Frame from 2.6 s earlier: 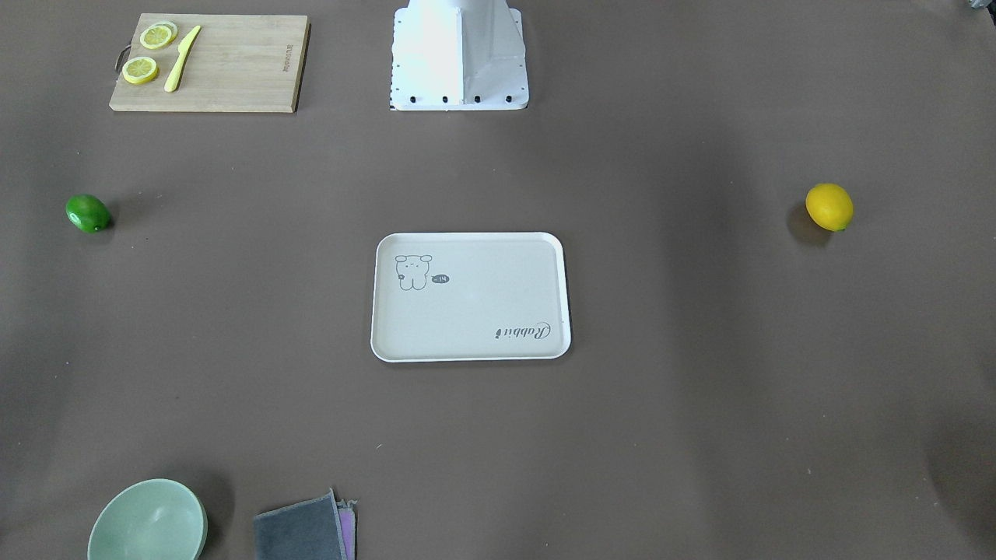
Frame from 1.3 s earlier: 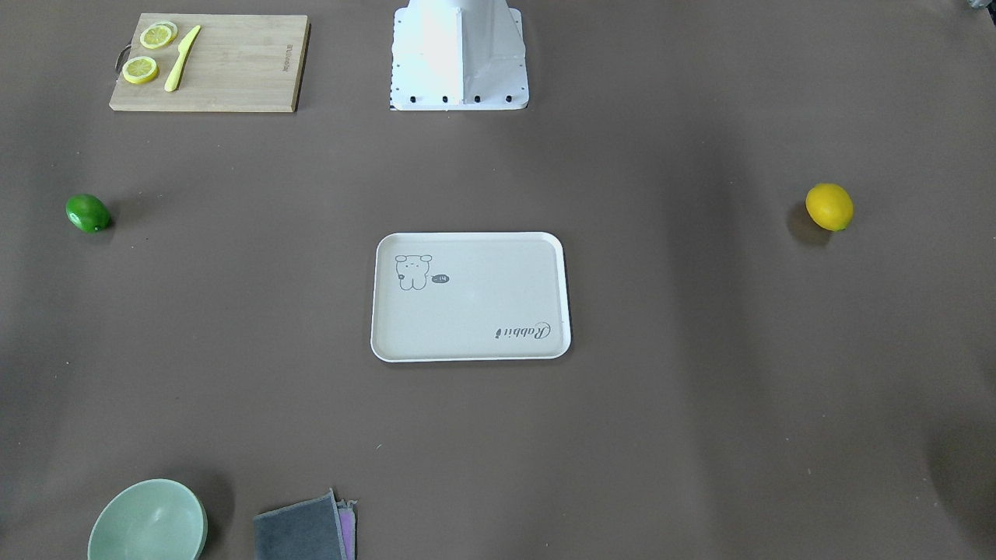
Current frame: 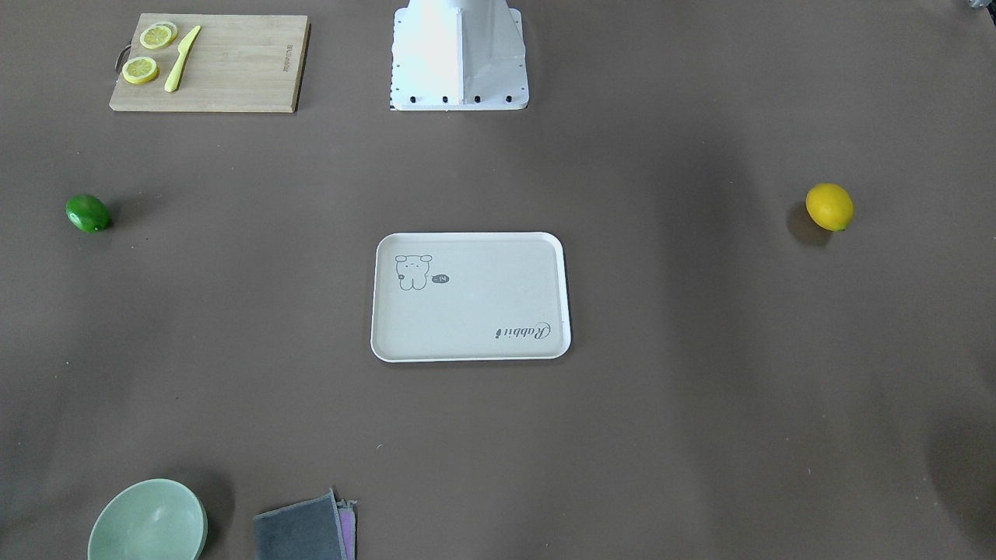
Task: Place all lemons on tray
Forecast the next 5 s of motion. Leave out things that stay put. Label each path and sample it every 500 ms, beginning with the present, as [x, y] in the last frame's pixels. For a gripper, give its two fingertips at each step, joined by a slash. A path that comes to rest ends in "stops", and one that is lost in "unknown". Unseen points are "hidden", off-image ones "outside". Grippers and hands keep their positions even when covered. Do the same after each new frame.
yellow lemon: [829, 207] [829, 207] [829, 207] [829, 207] [829, 207] [827, 207] [823, 208] [819, 208] [715, 237] [625, 264] [565, 288]
robot's left gripper: outside [986, 253]/[935, 253] [926, 217]/[883, 218] [885, 205]/[844, 207] [871, 194]/[830, 197] [862, 198]/[821, 202] [844, 206]/[804, 210] [826, 212]/[796, 214] [745, 235]/[716, 242] [617, 264]/[586, 275] [558, 274]/[522, 290]
robot's right gripper: outside [59, 237]/outside [113, 238]/[48, 239] [121, 237]/[56, 239] [123, 236]/[58, 239] stops

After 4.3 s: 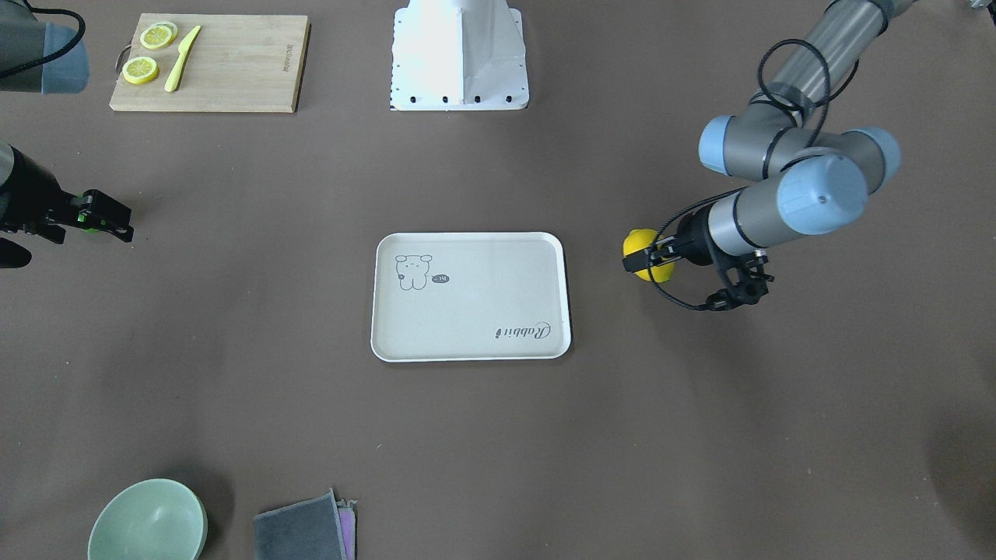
yellow lemon: [647, 255] [587, 279] [534, 300] stops
green lime: [89, 213] [89, 213] [89, 213] [89, 213] [89, 213] [89, 213] [89, 213] [89, 213] [89, 213] [164, 233] [247, 256]
robot's left gripper: [660, 254]/[630, 265] [567, 273]/[534, 287] [564, 278]/[519, 300] [682, 318]/[638, 339] [820, 341]/[769, 348] [842, 342]/[788, 345] stops
robot's right gripper: [129, 236]/[65, 238] [130, 236]/[66, 238] [132, 237]/[68, 239] [118, 234]/[52, 235] [80, 206]/[13, 217] [85, 183]/[23, 200] [112, 182]/[56, 206] [106, 197]/[50, 222] [108, 202]/[59, 224] [133, 213]/[102, 227] [226, 223]/[191, 236]

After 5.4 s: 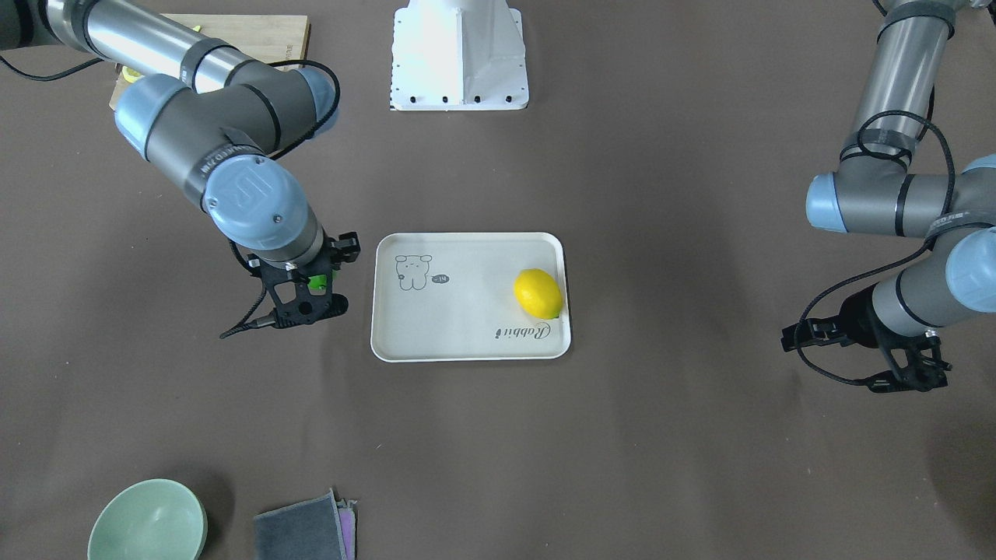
green lime: [313, 274] [392, 303] [432, 301] stops
robot's left gripper: [839, 341]/[786, 345] [838, 341]/[785, 345] [837, 342]/[785, 345] [840, 344]/[787, 347] [929, 346]/[872, 346] outside outside outside outside stops
robot's right gripper: [335, 265]/[300, 273] [415, 308]/[381, 307] [453, 292]/[414, 288] [420, 316]/[359, 312] [153, 307]/[84, 312] outside outside stops

